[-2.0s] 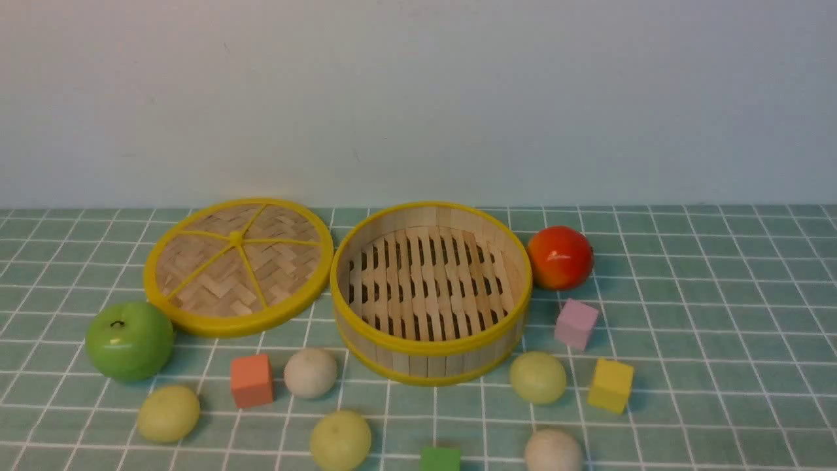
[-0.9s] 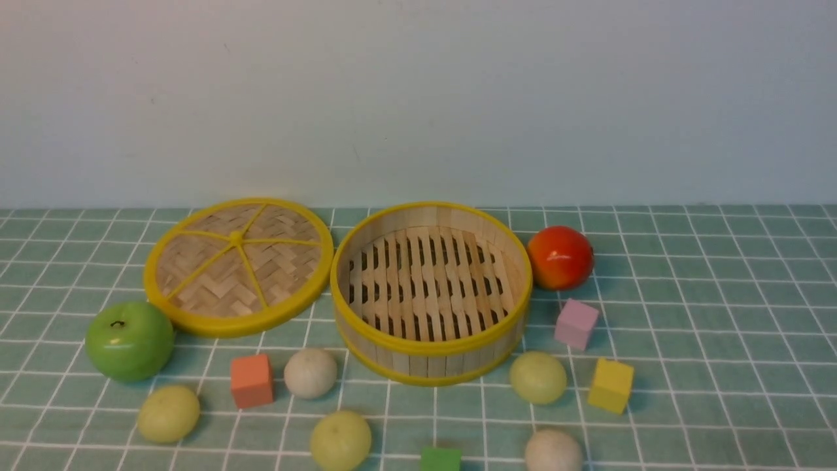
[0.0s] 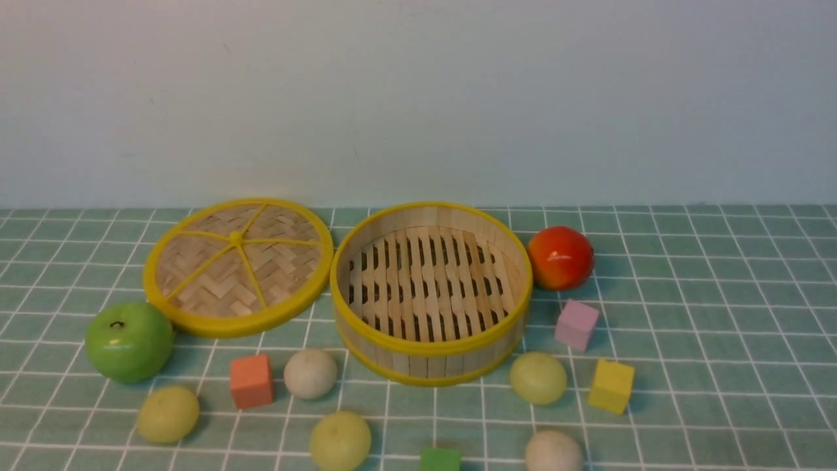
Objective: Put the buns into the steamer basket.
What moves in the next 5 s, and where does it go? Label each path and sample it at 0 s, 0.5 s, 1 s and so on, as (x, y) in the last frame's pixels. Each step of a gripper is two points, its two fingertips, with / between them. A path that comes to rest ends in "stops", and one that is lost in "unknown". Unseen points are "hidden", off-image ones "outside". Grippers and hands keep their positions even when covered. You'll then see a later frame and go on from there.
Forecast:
yellow bun: (169, 413) (169, 413) (169, 413) (169, 413) (168, 413) (167, 414) (169, 414) (207, 343) (270, 294) (334, 292) (398, 290)
robot's left gripper: outside outside (79, 342)/(112, 328) (152, 402)/(180, 393) (157, 414)/(184, 407) (151, 408)/(179, 401) (153, 410)/(181, 404) (175, 384)/(175, 384) (372, 233)/(372, 233) (370, 283)/(399, 277) (268, 322)/(310, 323)

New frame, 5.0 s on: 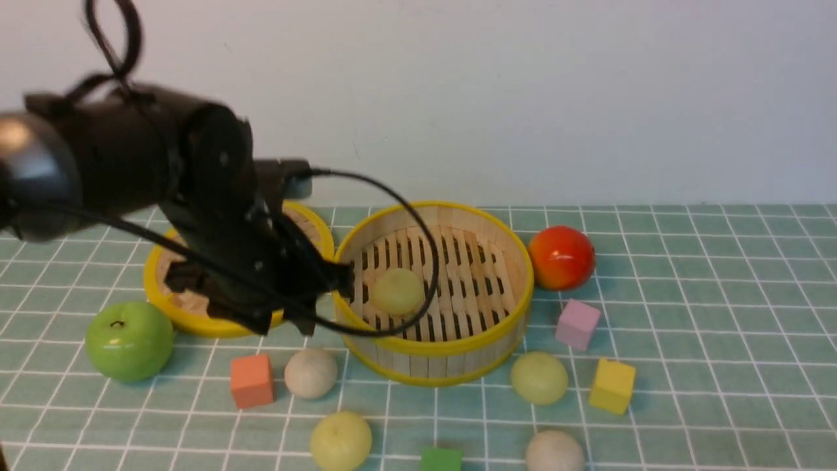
white bun: (311, 373) (311, 374) (313, 374) (373, 343) (434, 311) (442, 313) stops
yellow bun: (341, 441) (341, 441) (341, 441) (341, 441) (341, 441) (341, 441) (341, 441) (341, 441) (340, 442) (342, 442) (348, 406)
robot's left gripper: (268, 322)/(310, 323) (300, 368)/(325, 368) (312, 370)/(315, 370) (369, 226)/(370, 226) (444, 289)/(446, 289) (437, 311)/(449, 307) (300, 317)/(335, 320) (345, 414)/(372, 420) (331, 421)/(358, 427) (337, 430)/(363, 435) (347, 427)/(348, 427)

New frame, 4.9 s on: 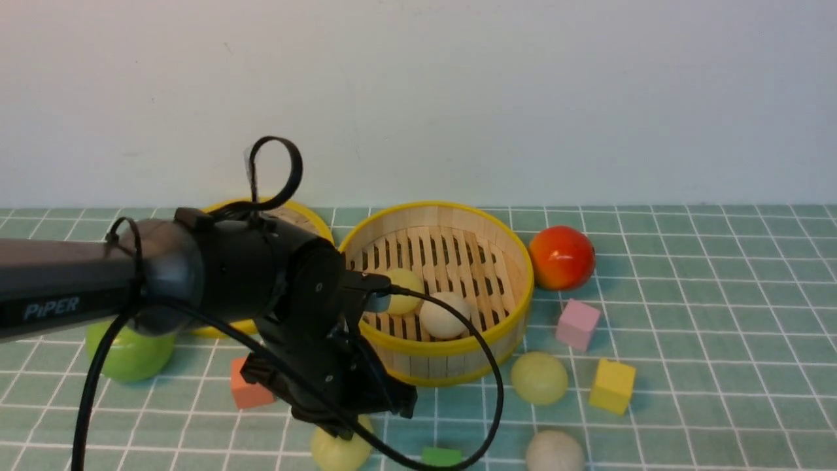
yellow bun: (341, 442) (373, 260) (390, 240) (396, 241) stops
robot's left gripper: (347, 430)/(350, 431) (373, 250)/(374, 250) (421, 211)/(422, 212) (391, 227)/(404, 228) (286, 46)/(326, 49) outside/(2, 224) outside outside outside outside outside

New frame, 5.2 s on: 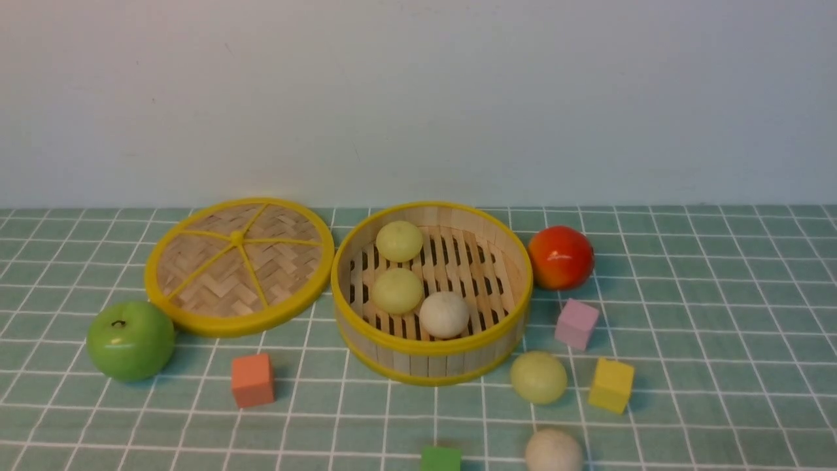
yellow bun: (539, 377) (539, 377) (539, 377) (539, 377) (539, 377) (539, 377) (539, 377) (540, 372) (535, 336) (495, 258) (489, 272)
robot's right gripper: outside outside outside outside outside (608, 322)/(634, 318) (529, 356)/(552, 352) (534, 366)/(549, 362) (538, 320)/(540, 320) (493, 255)/(494, 255) (482, 272)/(504, 270)

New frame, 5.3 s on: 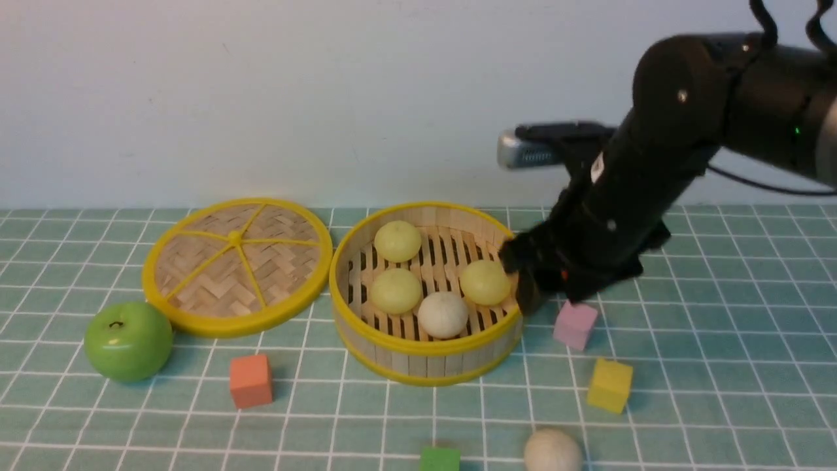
white bun: (555, 454) (556, 455) (559, 451) (506, 277) (446, 254) (454, 247) (447, 249) stops
robot's right gripper: (519, 300)/(564, 292) (537, 451)/(567, 442) (547, 451)/(563, 446) (512, 288)/(515, 287) (446, 242)/(449, 241) (455, 226)/(489, 216) (649, 34)/(661, 32) outside outside outside outside

